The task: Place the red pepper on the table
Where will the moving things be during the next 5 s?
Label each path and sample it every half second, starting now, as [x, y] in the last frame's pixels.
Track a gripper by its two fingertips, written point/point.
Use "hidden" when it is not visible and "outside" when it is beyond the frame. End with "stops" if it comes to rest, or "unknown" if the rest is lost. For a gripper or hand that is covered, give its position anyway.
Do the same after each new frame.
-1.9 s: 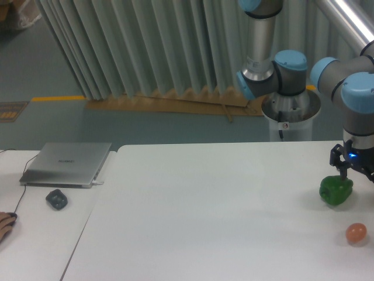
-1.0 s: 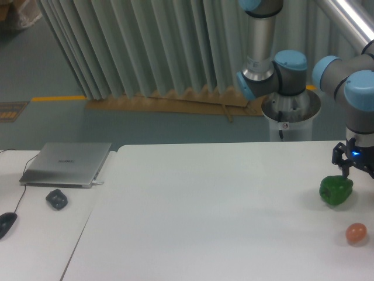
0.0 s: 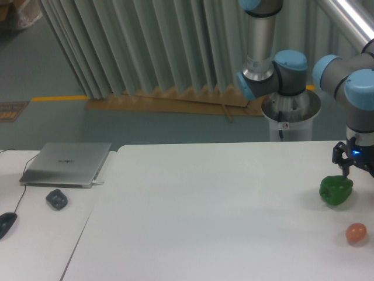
gripper: outside/[347, 177] outside/[347, 175] outside/[347, 175] outside/[344, 175] outside/[346, 176] outside/[347, 175] outside/[347, 175] outside/[350, 175] outside outside outside

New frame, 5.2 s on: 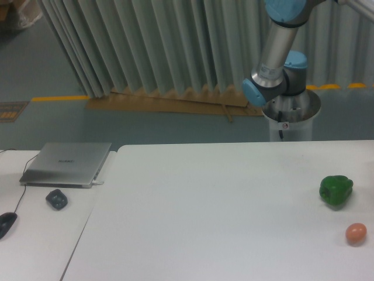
red bell pepper: hidden hidden hidden hidden hidden hidden hidden hidden hidden [365, 190] [347, 196]
gripper: outside outside outside outside outside outside outside outside outside outside [355, 204]/[341, 195]

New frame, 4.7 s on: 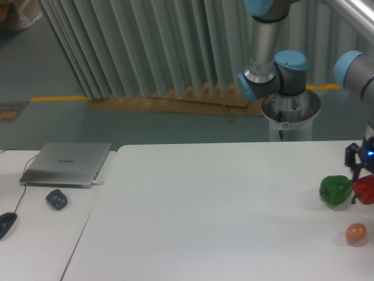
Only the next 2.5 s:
red bell pepper: [365, 190] [332, 201] [325, 221] [325, 224] [320, 217] [316, 211]
gripper: outside/[360, 186] [339, 205]/[326, 197] [330, 223]/[317, 216] [336, 229]/[316, 218] [340, 228]/[309, 211] [347, 219]/[315, 204]

